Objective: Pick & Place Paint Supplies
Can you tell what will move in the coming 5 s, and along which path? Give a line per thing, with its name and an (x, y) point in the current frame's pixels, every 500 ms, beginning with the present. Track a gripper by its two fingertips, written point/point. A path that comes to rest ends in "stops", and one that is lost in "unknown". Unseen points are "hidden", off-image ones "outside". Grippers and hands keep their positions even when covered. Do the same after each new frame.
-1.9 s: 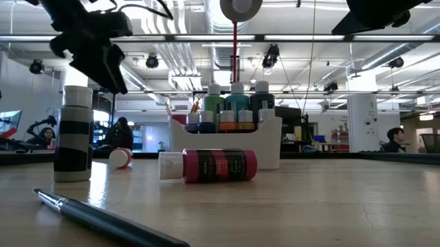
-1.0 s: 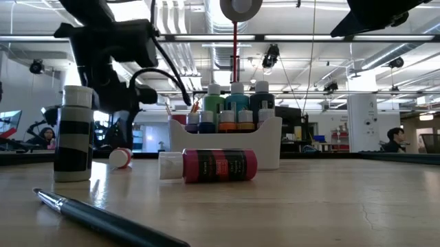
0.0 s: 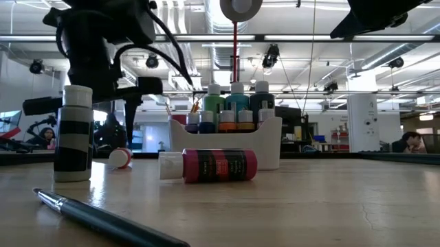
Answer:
orange-red paint bottle: (121, 158) (119, 158) (118, 157) (116, 157) (125, 156) (145, 143) (175, 104) (196, 74) (198, 73) (191, 88) (193, 105)
gray paint bottle with black stripes: (74, 136) (74, 136) (74, 136) (74, 136) (75, 135) (74, 134) (65, 135) stops
robot's left gripper: (130, 140)/(98, 148) (126, 158)/(99, 163) (124, 156)/(98, 159) (118, 159)/(100, 160) (130, 152)/(112, 156) (155, 141)/(138, 145) (184, 94)/(173, 95) (200, 57)/(196, 56) (204, 58)/(205, 55) (189, 73)/(192, 68) (193, 88)/(196, 83)
robot's right gripper: (331, 36)/(338, 36) (332, 36)/(338, 36) (333, 37)/(337, 36) (332, 39)/(338, 38) (334, 45)/(339, 44) stops

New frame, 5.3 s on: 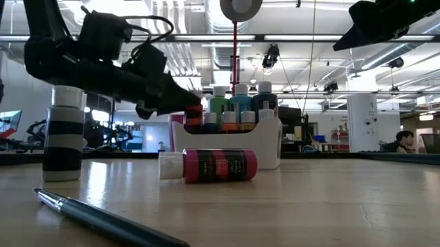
orange-red paint bottle: (194, 115) (195, 130) (192, 137) stops
robot's left gripper: (194, 104)/(197, 99) (194, 119)/(199, 115) (192, 118)/(198, 113) (175, 70)/(178, 62) (170, 51)/(172, 40) (170, 51)/(172, 41) (170, 51)/(172, 41) (172, 47)/(171, 34) (149, 50)/(143, 33) (89, 46)/(74, 24) (88, 57)/(53, 37)

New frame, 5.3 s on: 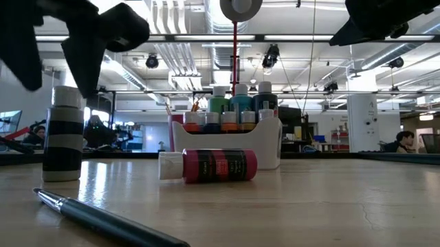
black paintbrush: (110, 222) (110, 222) (110, 222) (110, 222) (125, 217) (138, 138) (194, 36) (223, 33) (276, 23) (301, 11) (312, 4)
robot's left gripper: (90, 87)/(43, 77) (86, 144)/(28, 148) (80, 159)/(4, 167) (80, 180)/(22, 191) (55, 199)/(37, 203) (43, 138)/(42, 138) (161, 34)/(161, 34) (192, 12)/(192, 12) (248, 8)/(248, 8) outside outside
robot's right gripper: (330, 43)/(338, 44) (331, 44)/(337, 44) (331, 46)/(336, 46) (331, 47)/(336, 47) (330, 47)/(336, 48) (331, 47)/(335, 47) (319, 33)/(320, 37) outside outside/(292, 7) outside/(300, 4) outside/(292, 12)

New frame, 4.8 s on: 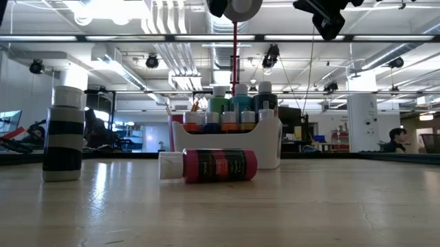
black paintbrush: (311, 4) (313, 3) (318, 7) (311, 3) (305, 0) (293, 1) (289, 3) (289, 4) (280, 7) (239, 19) (197, 32)
robot's right gripper: outside/(295, 7) outside/(288, 9) (297, 3)/(297, 4) outside outside outside outside outside outside outside (305, 27)/(303, 38)

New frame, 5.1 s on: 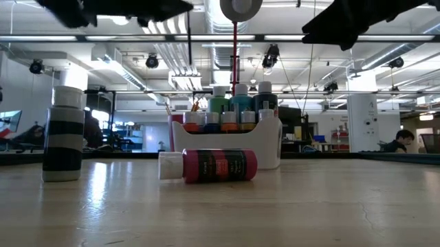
black paintbrush: (189, 34) (174, 69) (183, 95) (182, 110) (183, 119) (183, 128) (182, 134) stops
robot's left gripper: (191, 5)/(191, 4) (175, 46)/(175, 46) (185, 71)/(185, 71) (184, 89)/(185, 89) (185, 99)/(186, 99) (183, 98)/(187, 97) (186, 54)/(188, 52) (154, 42)/(154, 40) (120, 46)/(116, 41) (33, 67)/(23, 59) (42, 103)/(24, 96)
robot's right gripper: (303, 33)/(303, 42) (298, 32)/(300, 39) (298, 36)/(300, 41) (299, 38)/(301, 43) (299, 37)/(301, 44) (299, 38)/(301, 43) (299, 38)/(301, 43) (291, 32)/(289, 36) (274, 22)/(272, 25) (273, 31)/(272, 35) (271, 38)/(271, 43)

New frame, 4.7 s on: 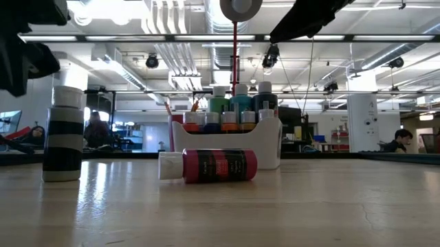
gray paint bottle with black stripes: (64, 136) (64, 136) (64, 136) (64, 136) (69, 135) (112, 90) (181, 73) (199, 97) (201, 123) (201, 135) (201, 137)
robot's left gripper: (20, 84)/(9, 77) (44, 103)/(17, 92) (70, 102)/(42, 93) (85, 106)/(58, 100) (87, 103)/(64, 99) (104, 73)/(90, 69) (187, 45)/(187, 42) (196, 75)/(198, 72) (200, 106)/(203, 105) (199, 117)/(202, 116) (195, 98)/(197, 90)
robot's right gripper: (273, 39)/(272, 42) (270, 38)/(270, 42) (269, 38)/(269, 42) (269, 38)/(269, 42) (270, 40)/(270, 43) (270, 41)/(270, 43) (298, 50)/(300, 51) (312, 52)/(314, 54) (313, 57)/(315, 59) (314, 59)/(315, 60) (309, 49)/(310, 53)

